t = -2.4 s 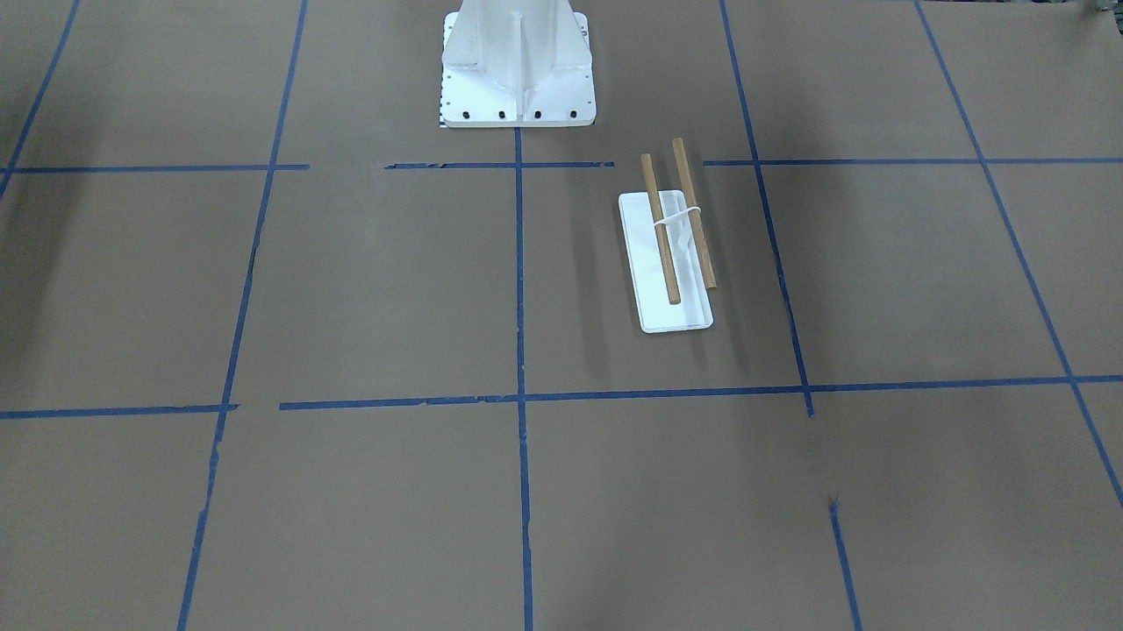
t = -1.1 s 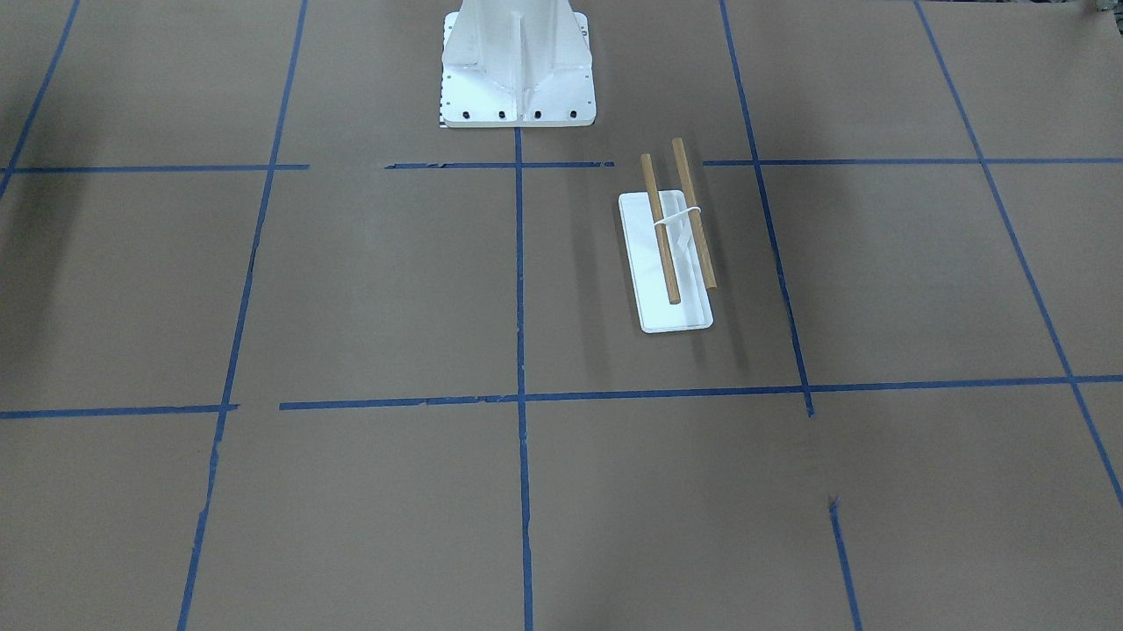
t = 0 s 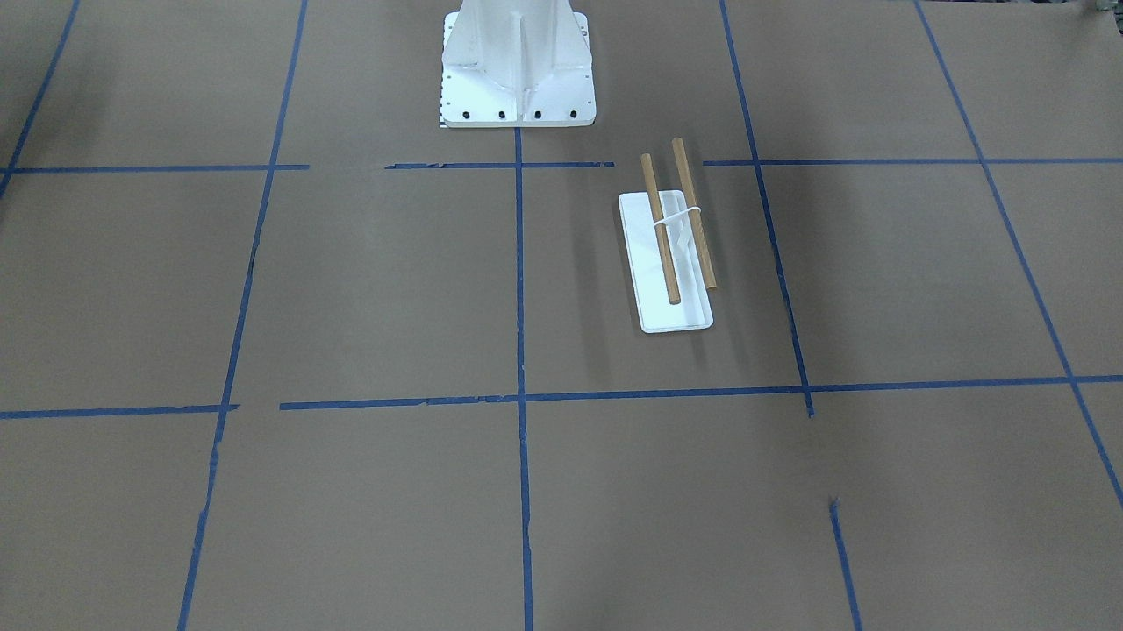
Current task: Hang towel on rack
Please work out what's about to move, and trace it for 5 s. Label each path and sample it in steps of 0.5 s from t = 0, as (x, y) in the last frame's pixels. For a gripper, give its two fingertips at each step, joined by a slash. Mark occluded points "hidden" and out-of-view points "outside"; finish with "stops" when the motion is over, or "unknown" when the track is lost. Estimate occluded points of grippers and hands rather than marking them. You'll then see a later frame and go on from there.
purple towel: hidden hidden hidden hidden hidden hidden hidden hidden (315, 326) (397, 296) (444, 278)
robot's left gripper: outside outside outside outside outside outside outside outside/(1044, 264) (898, 298)/(831, 271) (658, 274)/(618, 274) (572, 274)/(533, 281)
robot's right gripper: outside outside outside outside outside outside outside outside (212, 214)/(211, 215) (352, 190)/(352, 191) (434, 152)/(434, 152)

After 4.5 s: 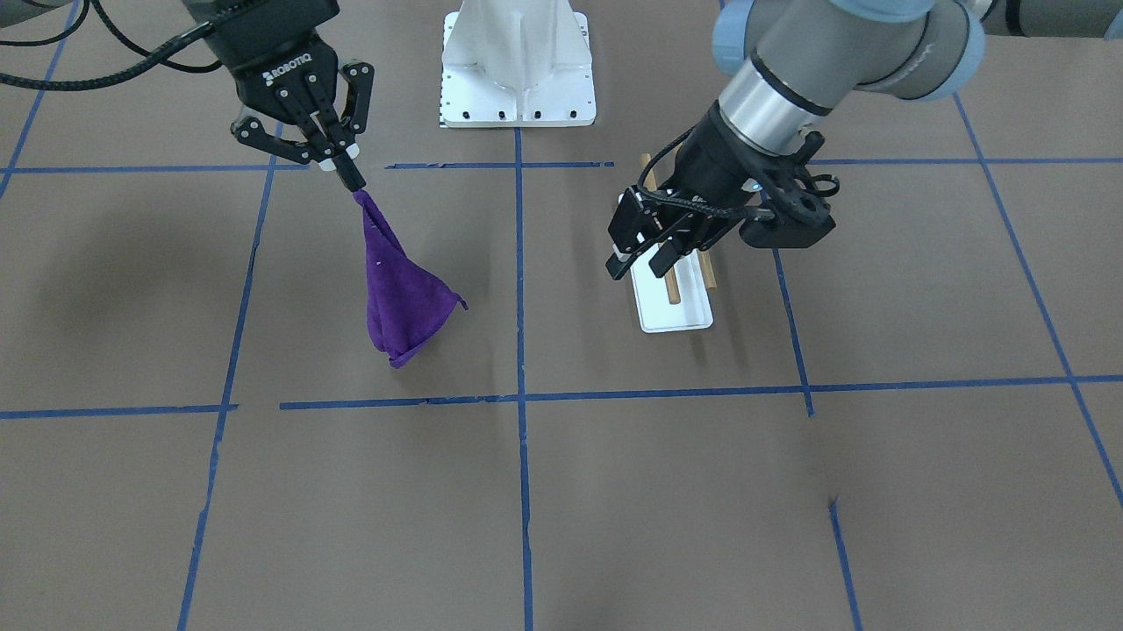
purple towel: (402, 294) (447, 277) (491, 259) (485, 259) (489, 258) (516, 255) (542, 252) (574, 250) (625, 255) (676, 261) (683, 260)
robot's left gripper: (651, 275)/(612, 276) (569, 273)/(530, 280) (531, 248)/(489, 257) (515, 233)/(471, 242) (496, 242)/(479, 245) (487, 241)/(486, 241) (506, 239)/(504, 239) (584, 226)/(583, 226) (693, 241)/(691, 241) (740, 252)/(739, 252) (747, 256)/(746, 255)
robot's right gripper: (358, 188)/(357, 188) (438, 150)/(437, 150) (459, 141)/(459, 141) (459, 144)/(459, 144) (460, 143)/(460, 143) (462, 143)/(462, 143) (457, 142)/(424, 163) (378, 174)/(301, 209) (287, 231)/(208, 263) (259, 239)/(180, 269) (255, 239)/(176, 270)

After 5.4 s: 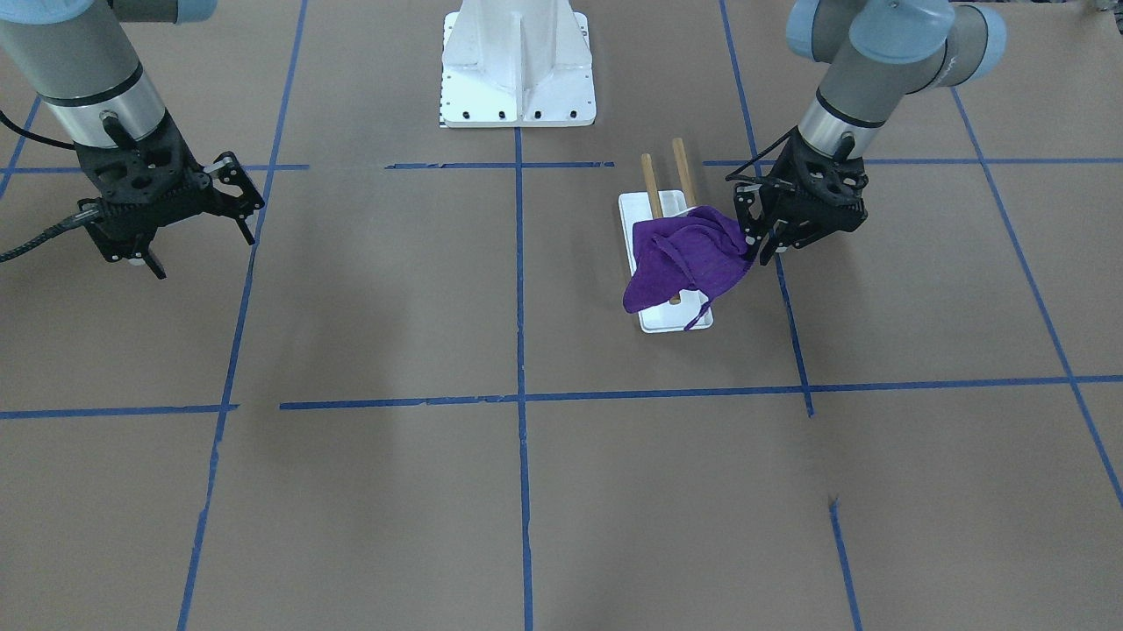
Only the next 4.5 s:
robot's left gripper: (752, 262)/(745, 260) (798, 278)/(744, 258) (918, 313)/(849, 287) (1065, 304)/(992, 279) outside/(1083, 256) outside/(1117, 228) outside stops
robot's right gripper: (246, 242)/(165, 272) (210, 257)/(126, 285) (121, 267)/(30, 286) outside outside outside outside outside stops

